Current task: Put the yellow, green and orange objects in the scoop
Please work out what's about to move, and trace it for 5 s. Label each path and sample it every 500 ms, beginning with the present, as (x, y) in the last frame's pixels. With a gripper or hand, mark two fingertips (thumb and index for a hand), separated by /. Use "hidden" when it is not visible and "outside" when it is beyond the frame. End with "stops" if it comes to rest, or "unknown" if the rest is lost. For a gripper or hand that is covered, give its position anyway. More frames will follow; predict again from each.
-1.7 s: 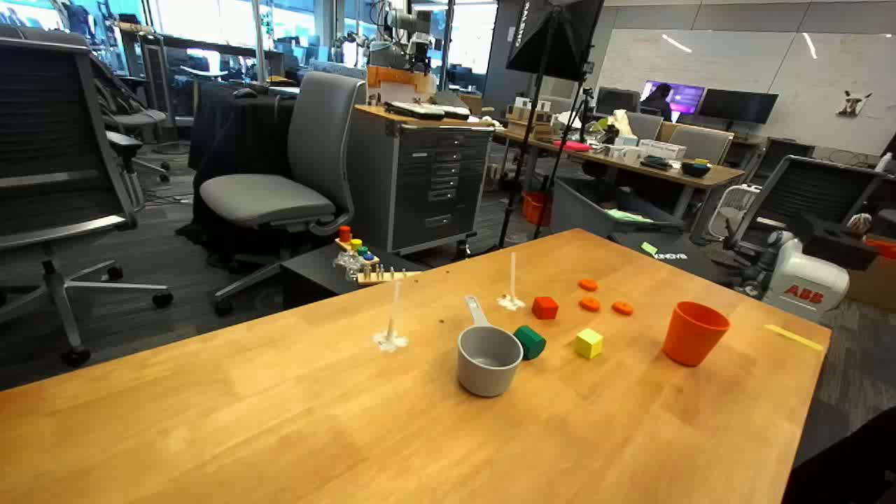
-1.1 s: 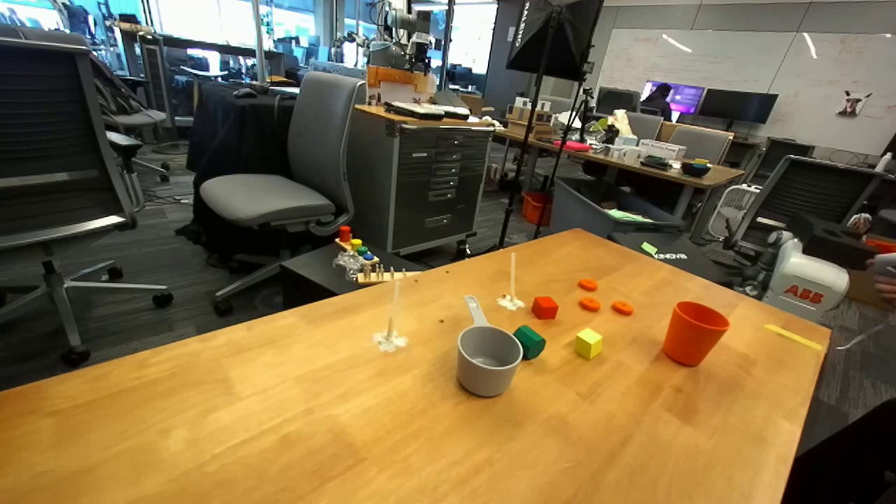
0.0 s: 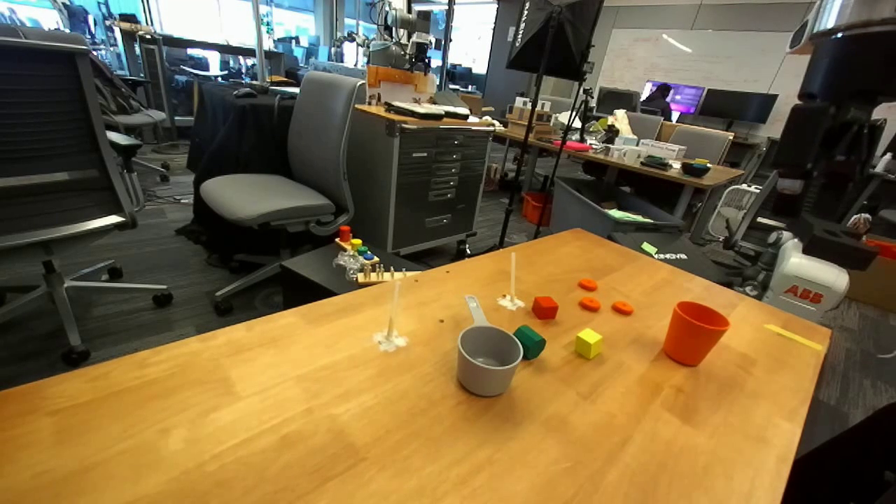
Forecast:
yellow cube: (588, 343) (588, 343) (588, 343) (588, 343) (588, 343) (588, 343) (588, 343) (585, 344) (574, 294) (561, 236) (532, 252)
human hand: outside (876, 321)/(858, 333) (881, 353)/(856, 363) (887, 370)/(865, 381) outside outside outside outside outside outside outside
gripper: (821, 215)/(785, 218) (711, 250)/(672, 254) (632, 302)/(593, 310) (607, 327)/(568, 338) (620, 331)/(580, 344) (625, 323)/(585, 336) (604, 336)/(563, 350) (596, 344)/(567, 353) (590, 321)/(572, 324) (568, 233)/(550, 232) (539, 255)/(520, 254)

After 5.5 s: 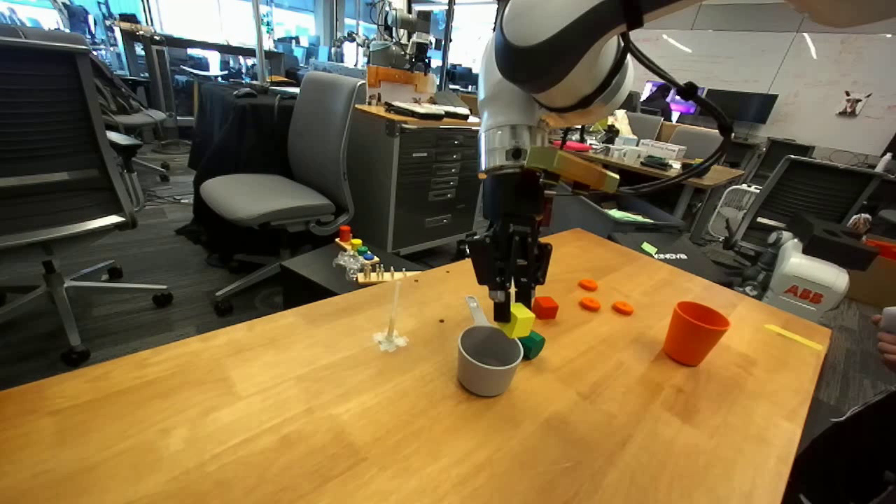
yellow cube: (517, 321) (486, 356) stops
human hand: (890, 311)/(875, 319) (888, 288)/(871, 293) outside outside outside outside outside outside outside (894, 342)/(886, 348) outside
gripper: (523, 320)/(505, 322) (516, 324)/(483, 330) (542, 265)/(501, 269) (560, 277)/(520, 284) (568, 322)/(528, 335) (566, 342)/(534, 354) (553, 350)/(540, 358) (563, 338)/(531, 356) (561, 316)/(525, 336) (552, 315)/(528, 328) (556, 315)/(521, 333)

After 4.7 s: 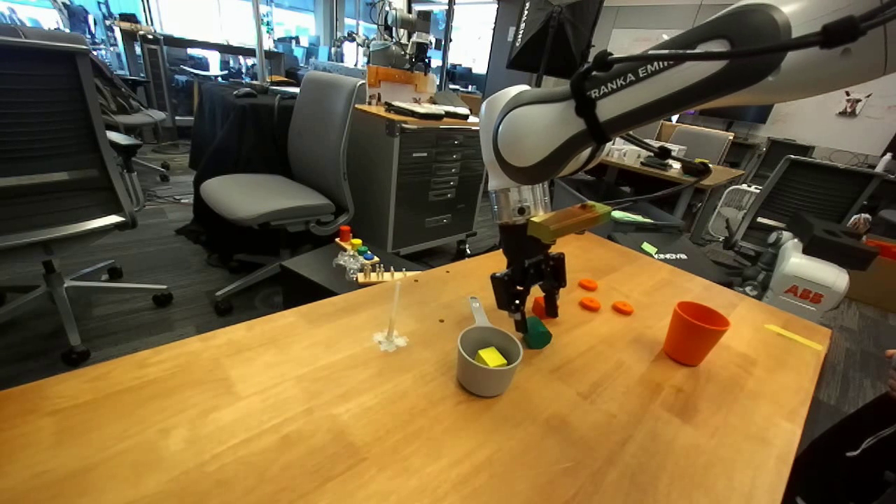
green cylinder block: (536, 333) (538, 333) (538, 320) (520, 278) (493, 295) (481, 341) (479, 360) stops
human hand: (895, 347)/(888, 354) outside outside outside outside outside outside outside (879, 367)/(852, 371) (861, 366)/(832, 376) (850, 358)/(831, 375)
gripper: (552, 317)/(525, 331) (556, 321)/(526, 335) (548, 321)/(531, 325) (530, 275)/(511, 276) (497, 286)/(476, 286) (505, 324)/(481, 328) (530, 294)/(488, 300) (577, 250)/(536, 254) (603, 282)/(562, 288) (596, 306)/(555, 314) (574, 296)/(534, 306)

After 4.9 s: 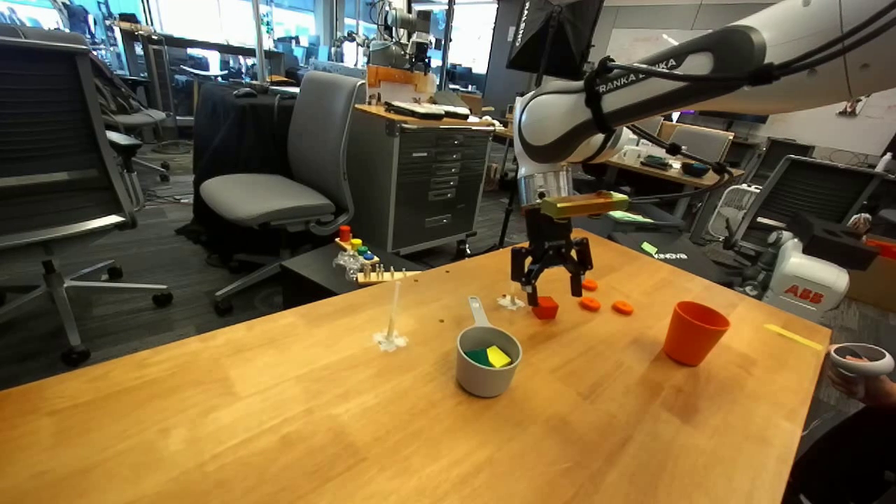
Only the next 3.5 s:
red-orange cube: (545, 308) (545, 308) (546, 307) (541, 299) (508, 269) (483, 253) (487, 295) (492, 337)
human hand: (850, 357)/(830, 374) (854, 361)/(838, 380) (863, 351)/(846, 372) (879, 326)/(864, 340) outside outside outside outside
gripper: (577, 297)/(536, 307) (571, 302)/(531, 312) (573, 307)/(545, 314) (559, 308)/(541, 312) (516, 258)/(498, 258) (500, 270)/(482, 267) (514, 357)/(496, 358) (527, 364)/(504, 366)

